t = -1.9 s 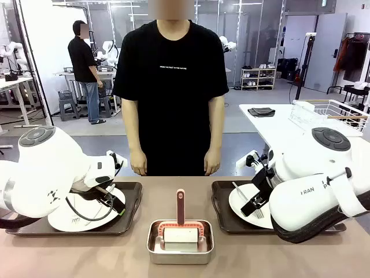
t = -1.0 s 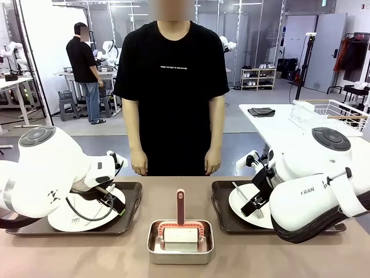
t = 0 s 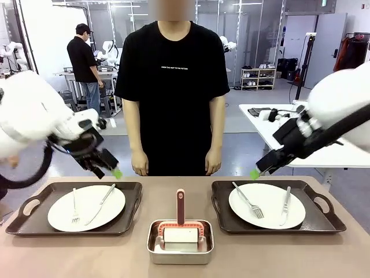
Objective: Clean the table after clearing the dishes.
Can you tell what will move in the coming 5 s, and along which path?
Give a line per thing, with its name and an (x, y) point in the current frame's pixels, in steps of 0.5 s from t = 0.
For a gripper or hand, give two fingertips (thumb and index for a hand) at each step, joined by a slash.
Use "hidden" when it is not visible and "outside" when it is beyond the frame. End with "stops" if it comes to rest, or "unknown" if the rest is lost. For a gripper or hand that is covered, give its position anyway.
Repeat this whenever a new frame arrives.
dark brown tray: (277, 207) (277, 207) (277, 207) (277, 207) (277, 207) (277, 207) (277, 207) (277, 207) (277, 207) (277, 207) (255, 188)
white plate: (267, 206) (267, 206) (267, 206) (267, 206) (267, 206) (267, 206) (267, 206) (267, 206) (267, 206) (267, 206) (249, 186)
silver fork: (249, 200) (249, 200) (249, 200) (249, 200) (249, 200) (249, 200) (249, 200) (249, 200) (249, 200) (249, 200) (234, 183)
silver table knife: (286, 206) (286, 206) (286, 206) (286, 206) (286, 206) (286, 206) (286, 206) (286, 206) (286, 206) (286, 206) (265, 184)
hand on the left: (147, 172)/(145, 175) (147, 172)/(145, 175) (147, 172)/(145, 175) (148, 172)/(146, 175) (148, 172)/(146, 176) (149, 172)/(146, 176) (149, 173)/(147, 176) (150, 173)/(147, 176) (177, 169)/(176, 174) (212, 186)/(209, 193) (200, 175)/(199, 181)
hand on the right: (206, 170)/(207, 175) (206, 170)/(207, 175) (206, 170)/(207, 175) (206, 171)/(207, 175) (207, 171)/(208, 175) (208, 171)/(209, 175) (208, 171)/(209, 175) (208, 171)/(209, 175) (261, 167)/(267, 170) (298, 184)/(309, 184) (269, 164)/(278, 165)
robot's left gripper: (117, 174)/(102, 175) (59, 156)/(59, 170) (26, 150)/(31, 170) (10, 149)/(14, 172) outside outside stops
robot's right gripper: (269, 171)/(254, 175) (296, 164)/(296, 152) (337, 172)/(351, 152) (366, 179)/outside outside outside stops

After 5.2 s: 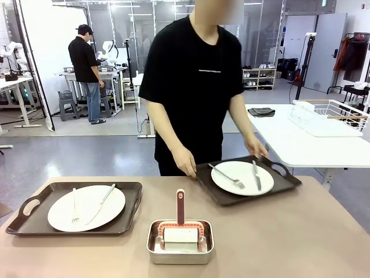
dark brown tray: (246, 180) (253, 138) (267, 125) (278, 126) stops
white plate: (242, 178) (252, 137) (267, 124) (276, 125) stops
silver fork: (228, 177) (243, 140) (264, 126) (275, 127) (278, 127) (278, 127) (278, 127) hidden hidden (278, 127) (278, 127)
silver table knife: (257, 175) (256, 133) (266, 121) (275, 122) (278, 122) (278, 122) hidden hidden hidden (278, 122) (278, 122)
gray dish cloth: (261, 112) (261, 112) (261, 112) (261, 112) (261, 112) (261, 112) (262, 111) (262, 105) (260, 84) hidden (267, 106)
hand on the left: (195, 170)/(195, 177) (224, 142)/(223, 147) (257, 131)/(254, 136) (274, 132)/(272, 137) (267, 135)/(266, 140) (220, 151)/(226, 154) (223, 149)/(230, 151) (226, 146)/(231, 149) (253, 124)/(251, 130) outside (268, 108)/(269, 112)
hand on the right: (257, 156)/(266, 157) (239, 123)/(243, 122) (240, 115)/(244, 115) outside outside (247, 112)/(251, 110) (251, 106)/(256, 104) (255, 100)/(260, 100) (256, 76)/(258, 78) outside (270, 122)/(274, 119)
robot's right gripper: outside outside outside outside outside (296, 161)/(293, 159) (265, 170)/(261, 179) (264, 171)/(258, 180) (256, 168)/(251, 180) (219, 175)/(217, 188) (201, 181)/(201, 195)

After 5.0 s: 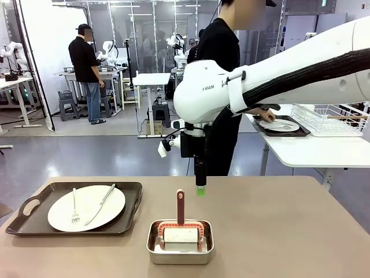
pink lint roller: (181, 225) (181, 225) (181, 225) (181, 225) (181, 225) (181, 225) (181, 225) (181, 225) (181, 225) (181, 222) (180, 214)
robot's right gripper: (201, 181)/(201, 195) (190, 183)/(190, 198) (186, 188)/(186, 204) (186, 192)/(185, 208) (185, 194)/(185, 209) (183, 199)/(182, 214) (184, 203)/(184, 213) (185, 206)/(184, 209) (184, 206)/(184, 208) (184, 205)/(184, 209) (185, 193)/(185, 197)

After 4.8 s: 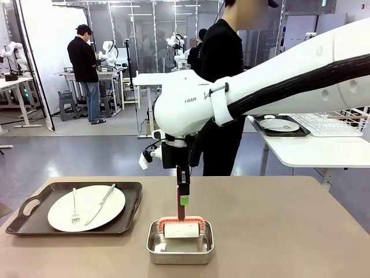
pink lint roller: (182, 220) (179, 206) (177, 204) (194, 196) (221, 189) (226, 189) (230, 187) (232, 186) (233, 193) (233, 202) (236, 206)
silver fork: (278, 127) (278, 127) hidden hidden hidden hidden hidden (269, 91) (270, 88) hidden hidden
gray dish cloth: hidden (262, 109) (268, 109) (272, 98) hidden hidden hidden (274, 95) (271, 94) (265, 94) (265, 99)
hand on the left: outside (264, 105)/(262, 116) (271, 108)/(269, 117) (272, 95)/(272, 103) (272, 93)/(275, 99) (274, 94)/(277, 100) (283, 94)/(284, 102) (279, 92)/(281, 99) (274, 89)/(278, 93) (270, 89)/(272, 93) (270, 97)/(270, 101)
hand on the right: outside (272, 127)/(276, 127) (265, 108)/(269, 110) outside (260, 91)/(264, 92) (260, 92)/(264, 92) (262, 93)/(266, 91) (260, 92)/(264, 89) (264, 88)/(270, 86) (266, 87)/(274, 85) (275, 82)/(280, 80)
robot's right gripper: (185, 200)/(185, 204) (183, 185)/(182, 189) (181, 183)/(180, 187) (202, 174)/(200, 178) (240, 175)/(236, 177) (246, 176)/(241, 176) (247, 176)/(242, 176) (253, 177)/(249, 175) (252, 182)/(248, 180) (253, 195)/(249, 192) (255, 201)/(251, 198)

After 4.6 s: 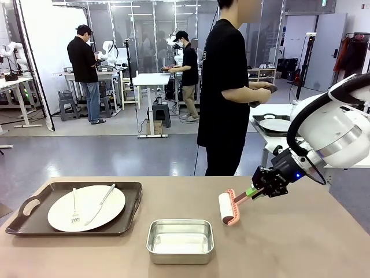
pink lint roller: (233, 204) (237, 207) (241, 209) (252, 209) (264, 209) (281, 209) (299, 209) (317, 209) (336, 209) (332, 209) (335, 199)
white plate: (279, 125) (279, 125) (279, 125) (279, 125) (279, 125) (278, 123) (277, 120) (276, 116) (273, 105) stops
silver fork: hidden hidden (293, 81) (296, 93) (295, 99) (295, 100) (296, 102) stops
gray dish cloth: (264, 94) (265, 101) (267, 107) (267, 109) (267, 110) (269, 109) (271, 106) (273, 104) (278, 97) (270, 104) (286, 111)
hand on the left: (268, 90)/(271, 94) (270, 98)/(270, 103) (271, 107)/(270, 113) (268, 107)/(268, 115) (270, 107)/(269, 117) (274, 106)/(271, 116) (277, 105)/(274, 113) (281, 104)/(277, 109) (280, 86)/(287, 90) (269, 96)/(277, 100) (284, 102)/(293, 106)
hand on the right: (267, 86)/(274, 85) (277, 81)/(282, 79) (286, 76)/(289, 72) (295, 87)/(299, 86) (291, 92)/(297, 87) (280, 97)/(285, 93) (269, 103)/(273, 103) (258, 108)/(261, 113) outside outside outside
robot's right gripper: (253, 197)/(249, 194) (255, 201)/(252, 198) (261, 202)/(257, 198) (268, 200)/(265, 196) (283, 200)/(279, 196) (296, 200)/(292, 196) (315, 199)/(310, 195) (336, 197)/(331, 194) (353, 195)/(347, 192) (350, 195)/(344, 193) (354, 182)/(347, 181)

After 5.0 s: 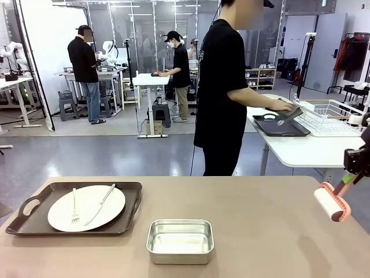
pink lint roller: (335, 199) (333, 198) (330, 198) (329, 198) (316, 185) (269, 173) (215, 190) (188, 201) (184, 202) (183, 208) (180, 217)
white plate: (273, 105) (273, 105) (272, 105) (272, 105) (272, 106) (271, 107) hidden hidden (330, 109) (331, 113) (330, 118)
gray dish cloth: (286, 111) (283, 112) (281, 113) (271, 111) (263, 108) (264, 108) hidden hidden hidden hidden hidden
hand on the left: (284, 102)/(293, 106) (283, 104)/(292, 108) (282, 105)/(290, 109) (272, 104)/(277, 108) (267, 101)/(271, 104) (269, 103)/(275, 107) (270, 118)/(274, 122) (250, 131)/(248, 137) (243, 134)/(239, 140) outside outside
robot's right gripper: (354, 182)/(347, 181) (345, 181)/(338, 179) (347, 181)/(340, 179) (347, 181)/(340, 179) (339, 171)/(332, 170) (274, 150)/(269, 154) (218, 171)/(216, 176) (187, 183)/(187, 188) (187, 183)/(187, 188) (188, 189)/(188, 195) (183, 198)/(182, 202)

